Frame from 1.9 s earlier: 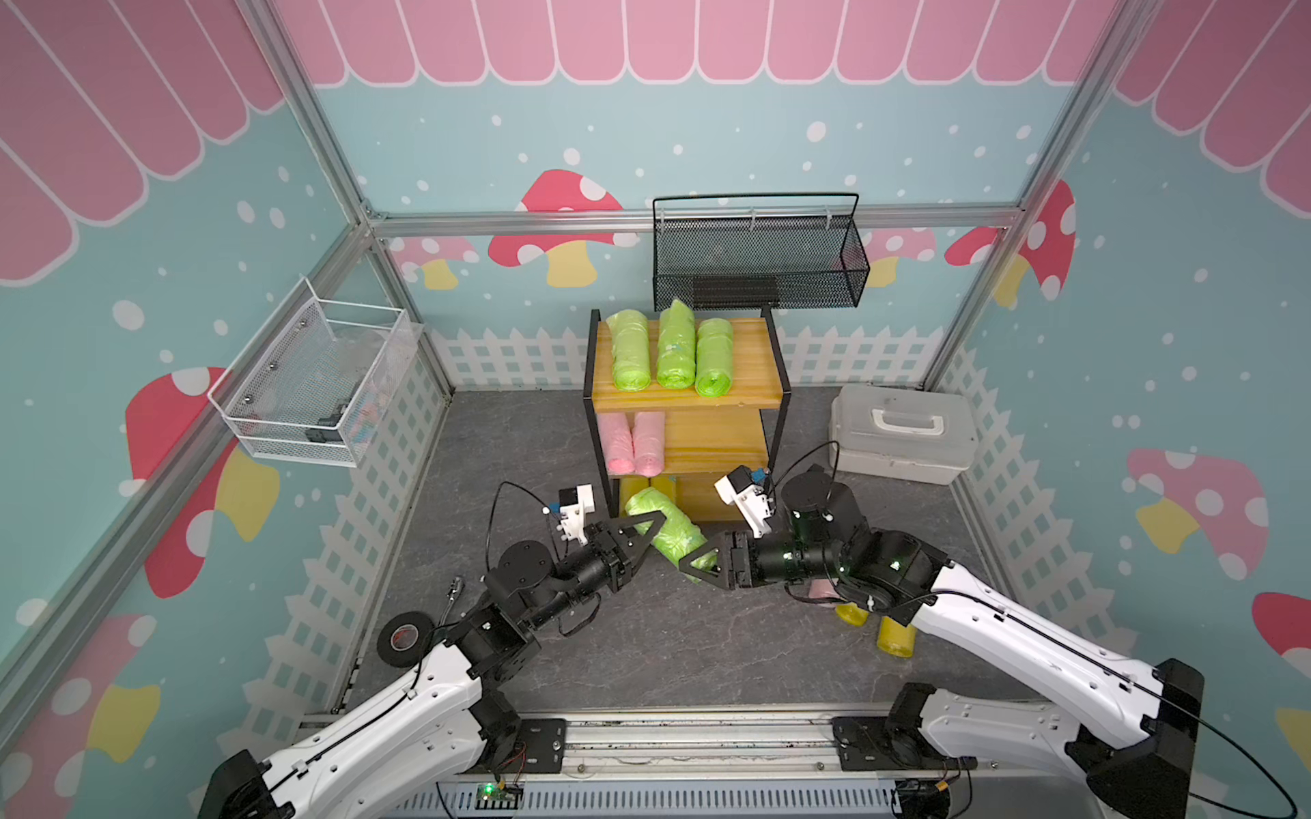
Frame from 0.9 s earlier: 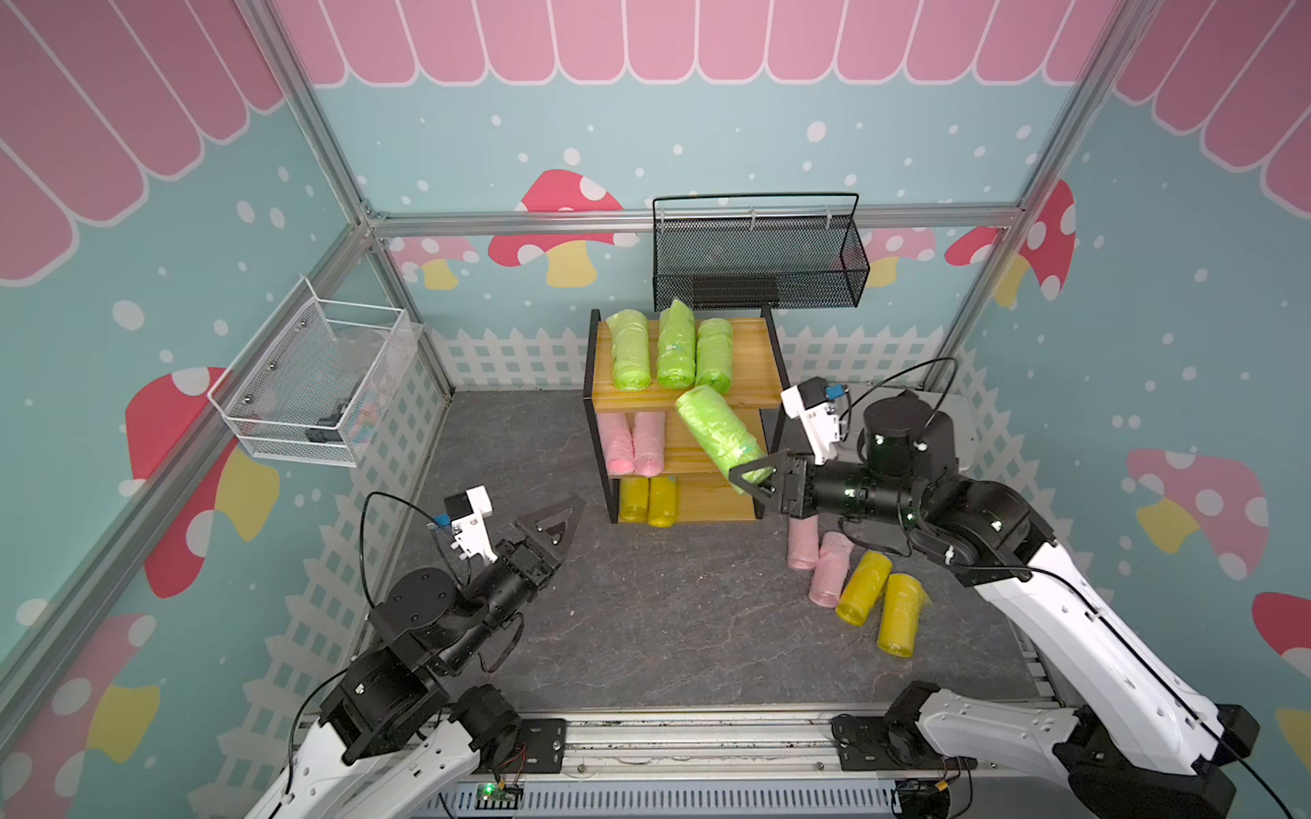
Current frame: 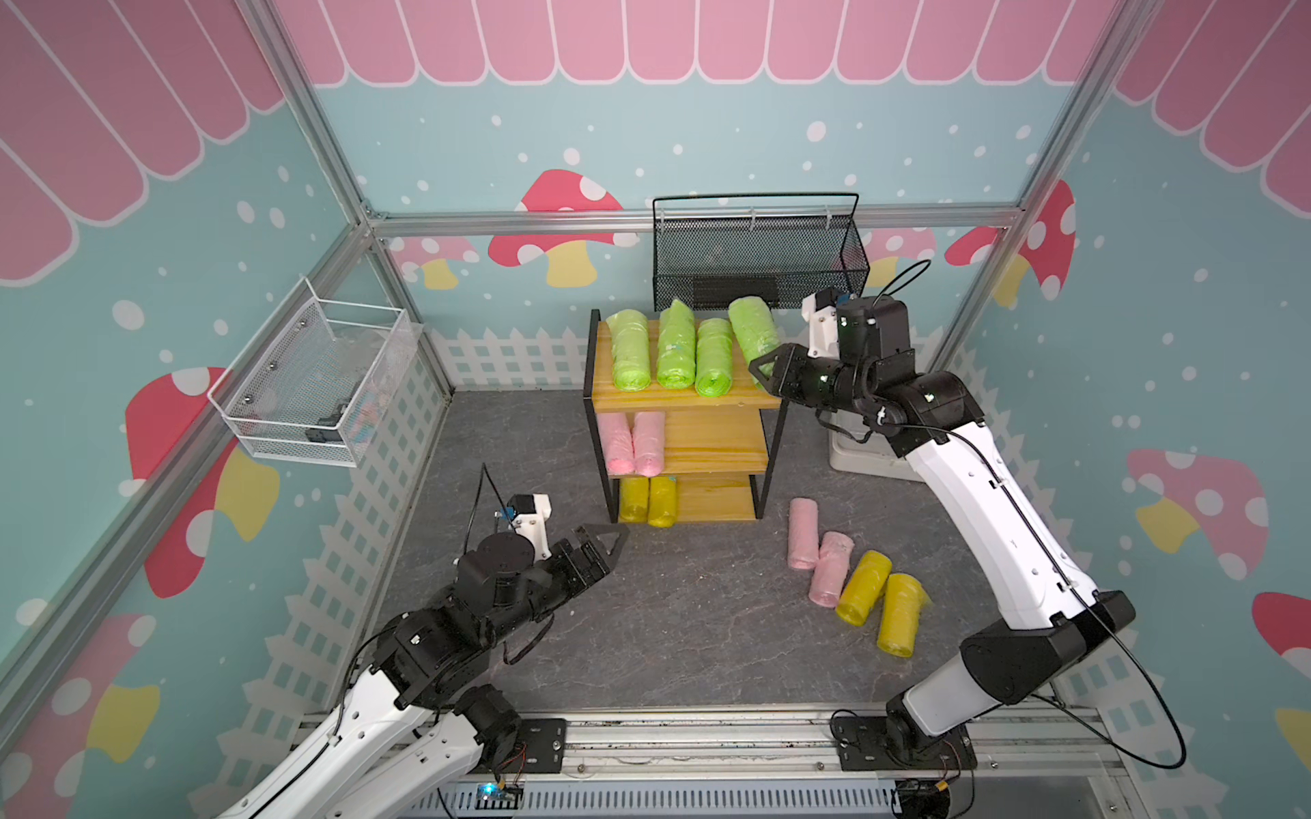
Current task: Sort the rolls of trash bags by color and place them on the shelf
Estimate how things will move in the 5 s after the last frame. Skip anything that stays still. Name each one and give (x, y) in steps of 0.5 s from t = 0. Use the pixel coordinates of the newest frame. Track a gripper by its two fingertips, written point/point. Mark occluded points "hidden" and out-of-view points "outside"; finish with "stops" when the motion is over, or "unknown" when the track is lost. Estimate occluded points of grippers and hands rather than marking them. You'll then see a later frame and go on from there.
pink trash bag roll: (803, 534) (803, 534) (803, 534) (803, 534) (803, 534) (801, 534) (802, 535) (810, 536) (802, 527) (752, 538) (721, 540)
robot's left gripper: (594, 556)/(627, 531) (598, 562)/(634, 538) (600, 563)/(636, 539) (608, 570)/(645, 545) (614, 576)/(651, 550) (614, 576)/(652, 550) (615, 578)/(653, 551) (615, 576)/(653, 550) (660, 535)/(681, 514) (698, 519)/(710, 508) (701, 511)/(703, 503)
robot's right gripper: (755, 365)/(769, 370) (746, 347)/(777, 352) (790, 445)/(829, 441) (792, 547)/(839, 552) (782, 544)/(825, 551) (781, 540)/(814, 544) (782, 551)/(812, 554) (804, 558)/(817, 560) (787, 558)/(797, 558) (743, 568)/(748, 566) (709, 572)/(715, 570)

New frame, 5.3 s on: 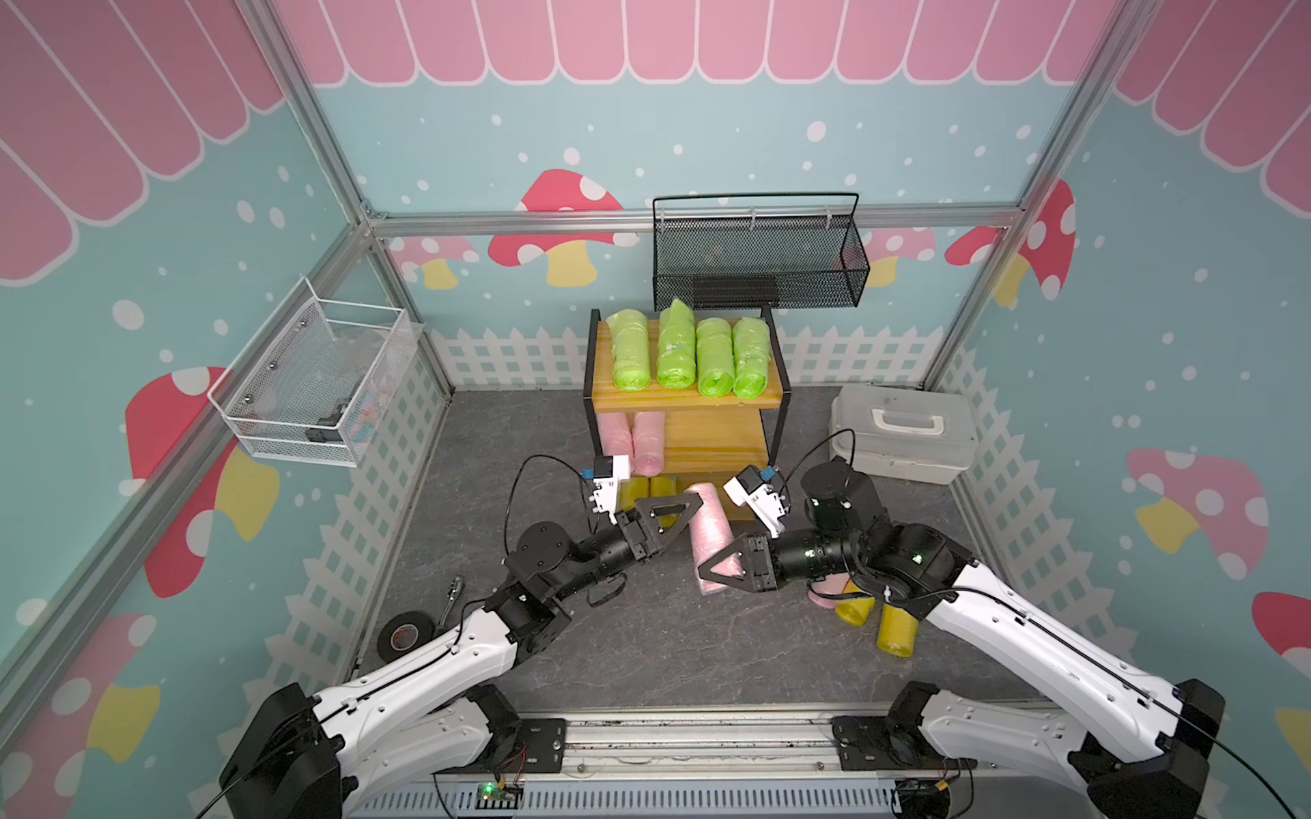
pink trash bag roll: (713, 538) (707, 543) (705, 547) (696, 557) (684, 553) (678, 555) (676, 555) (676, 557) (684, 510) (692, 461) (680, 440)
robot's left gripper: (699, 511)/(701, 503) (700, 516)/(702, 508) (703, 516)/(703, 514) (689, 533)/(690, 526) (665, 530)/(665, 522) (663, 534)/(662, 525) (662, 535)/(662, 526) (658, 544)/(660, 523) (592, 555)/(609, 527) (586, 569)/(609, 543) (585, 570)/(609, 545)
robot's right gripper: (701, 572)/(707, 570) (697, 578)/(703, 575) (700, 578)/(707, 576) (716, 571)/(738, 564) (709, 575)/(737, 575) (686, 582)/(716, 580) (675, 579)/(696, 578) (679, 577)/(689, 577) (683, 528)/(690, 531) (687, 479)/(691, 485) (675, 452)/(680, 459)

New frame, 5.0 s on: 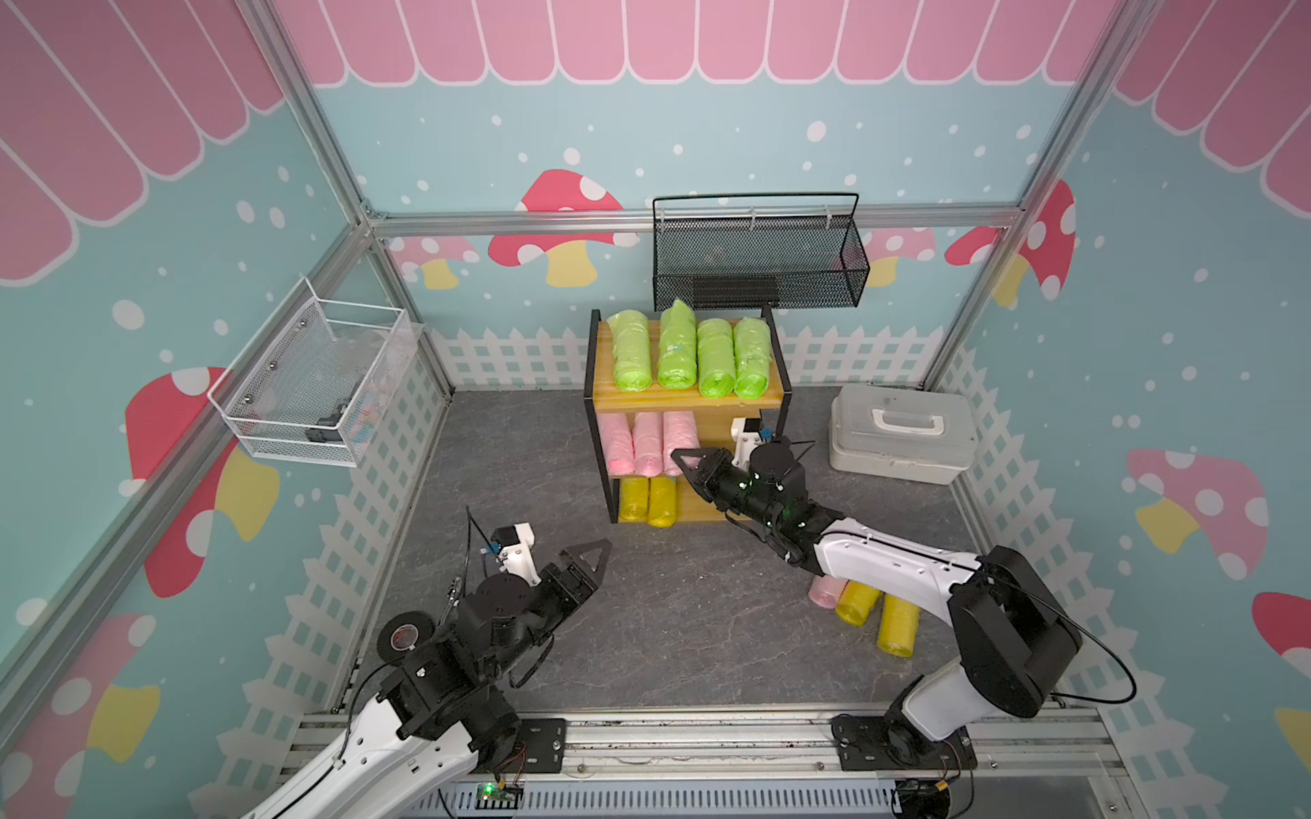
green trash bag roll: (752, 356) (752, 356) (762, 364) (793, 387) stops
pink trash bag roll: (680, 440) (680, 440) (685, 445) (707, 463) stops
three-tier wooden shelf: (686, 418) (686, 418) (694, 423) (717, 439) stops
robot's left gripper: (585, 570)/(609, 545) (587, 572)/(611, 548) (590, 576)/(620, 549) (594, 581)/(628, 554) (601, 584)/(636, 557) (605, 584)/(640, 557) (609, 583)/(645, 557) stops
robot's right gripper: (675, 452)/(680, 459) (672, 444)/(683, 460) (678, 462)/(695, 481) (719, 524)/(747, 536) (696, 546)/(717, 549) (705, 583)/(726, 579) (759, 617)/(796, 620) (814, 583)/(849, 603) (813, 569)/(846, 586) (809, 576)/(839, 589) (822, 587)/(831, 591)

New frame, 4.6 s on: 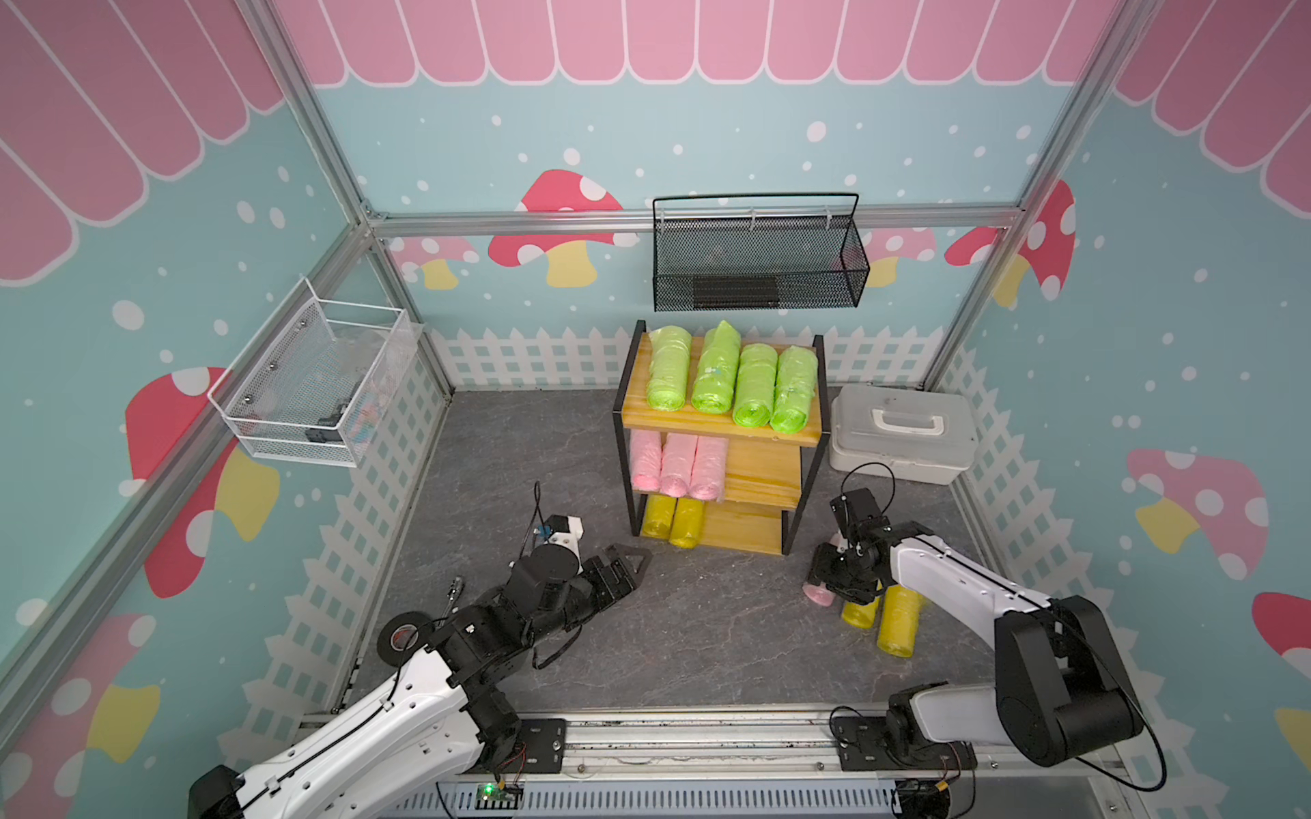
pink trash bag roll: (830, 569) (836, 571) (815, 538) (782, 545) (750, 557) (739, 561) (731, 563) stops
robot's left gripper: (615, 580)/(650, 555) (618, 585)/(655, 559) (670, 553)/(695, 537) (723, 553)/(738, 551) (734, 549)/(744, 556) (740, 553)/(747, 554) (736, 551)/(742, 551) (723, 548)/(727, 541) (725, 540)/(728, 533) (724, 543)/(727, 536) (714, 549)/(731, 528)
robot's right gripper: (808, 578)/(837, 590) (825, 588)/(836, 592) (803, 561)/(810, 563) (761, 580)/(764, 578) (742, 587)/(745, 585) (730, 598)/(733, 596) (732, 598)/(753, 591) (742, 585)/(765, 586) (731, 570)/(752, 572) (722, 566)/(733, 568) (727, 571)/(733, 573)

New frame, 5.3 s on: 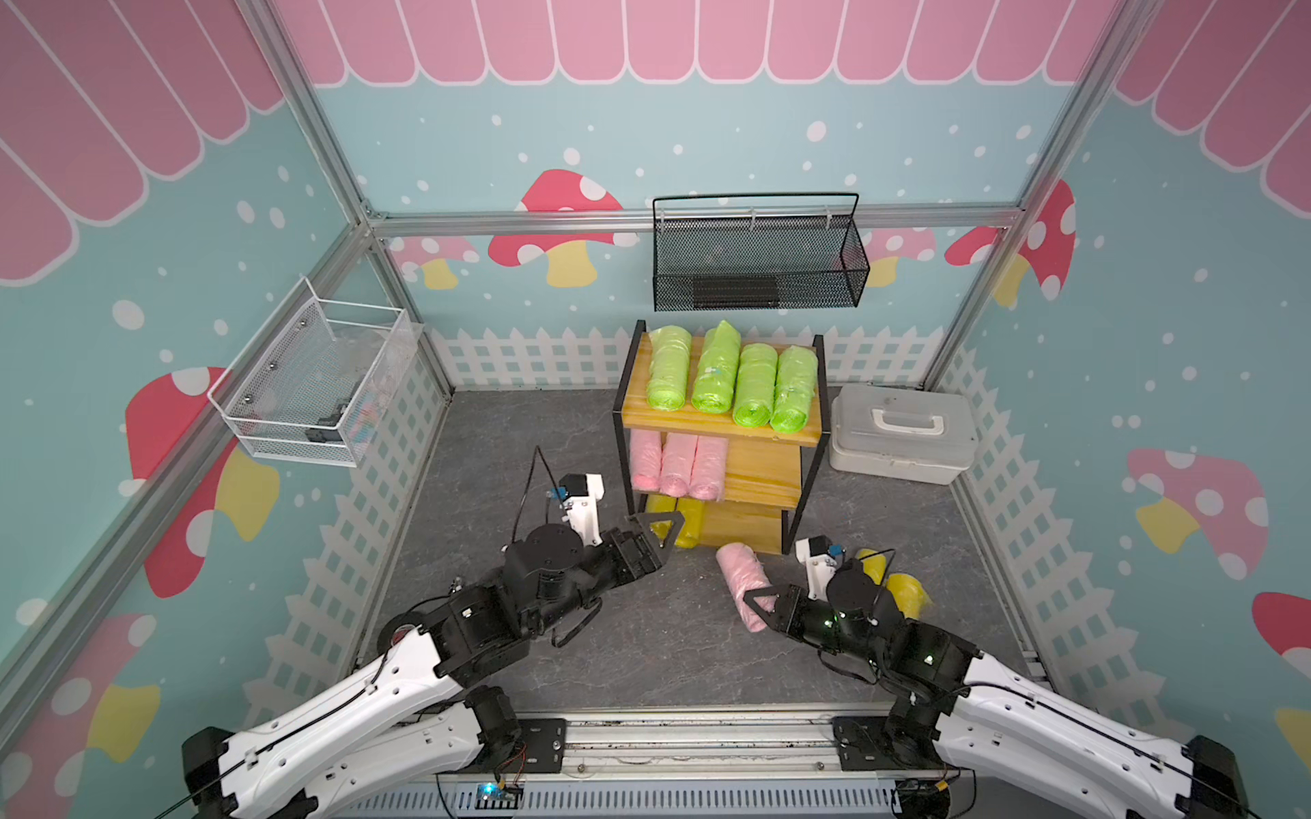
green trash bag roll: (795, 389) (795, 389) (795, 376) (795, 361) stops
pink trash bag roll: (748, 588) (751, 576) (744, 554) (750, 531) (772, 525) (773, 491) (771, 456) stops
robot's left gripper: (644, 535)/(682, 519) (613, 566)/(654, 550) (613, 568)/(653, 552) (614, 569)/(654, 553) (620, 571)/(662, 556) (624, 567)/(665, 552) stops
robot's right gripper: (746, 596)/(754, 600) (746, 589)/(754, 594) (742, 558)/(748, 564) (749, 523)/(755, 529) (779, 553)/(785, 557) (773, 499)/(777, 504) (768, 460)/(772, 466) (764, 436)/(773, 457) (772, 465)/(787, 487) (778, 494)/(787, 509) (769, 478)/(773, 485)

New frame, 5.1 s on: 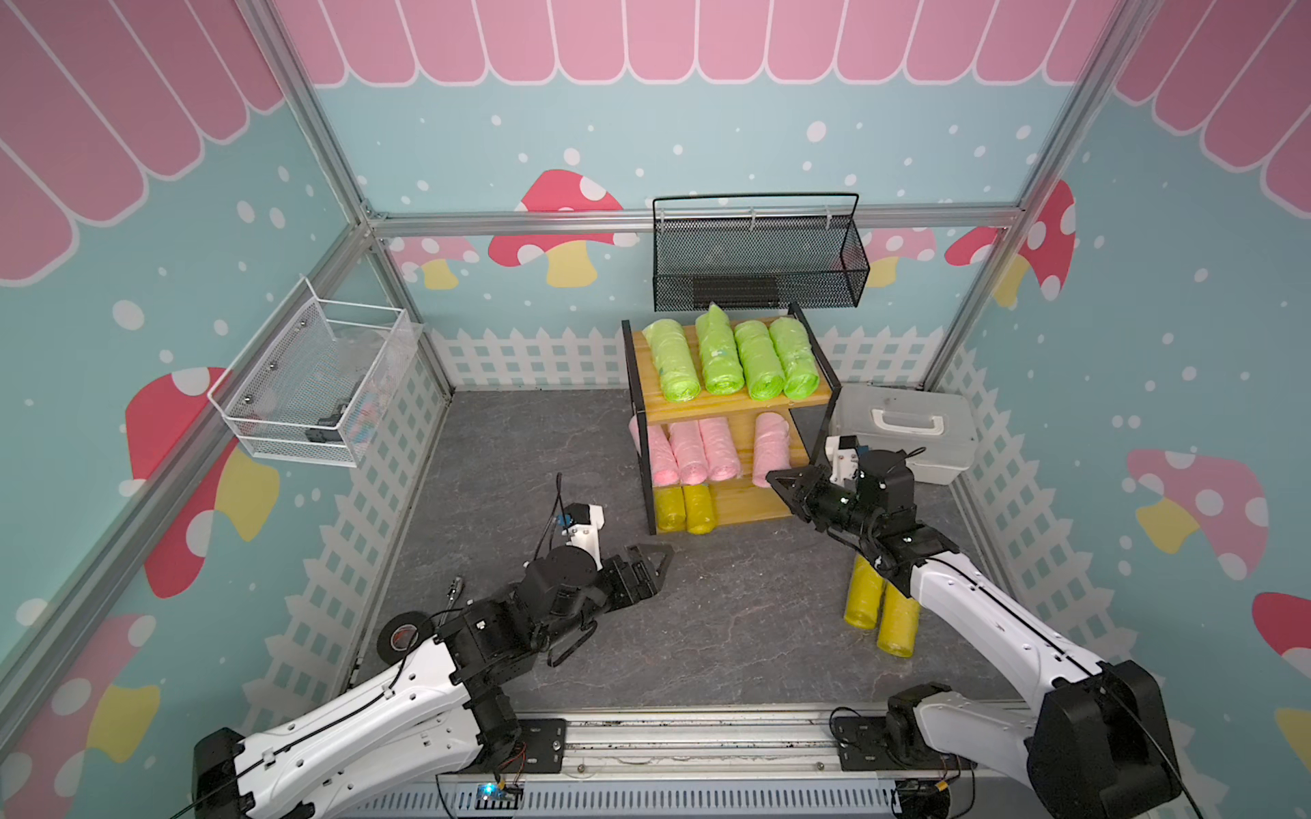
yellow trash bag roll: (866, 590) (866, 590) (866, 590) (866, 590) (866, 590) (866, 590) (864, 581) (860, 524) stops
robot's right gripper: (768, 474)/(772, 482) (769, 458)/(774, 468) (774, 484)/(792, 502) (819, 572)/(861, 589) (837, 615)/(882, 631) (834, 605)/(874, 620) (845, 604)/(862, 609) (837, 584)/(863, 591) (823, 523)/(866, 557) (834, 491)/(861, 535) (831, 496)/(852, 535)

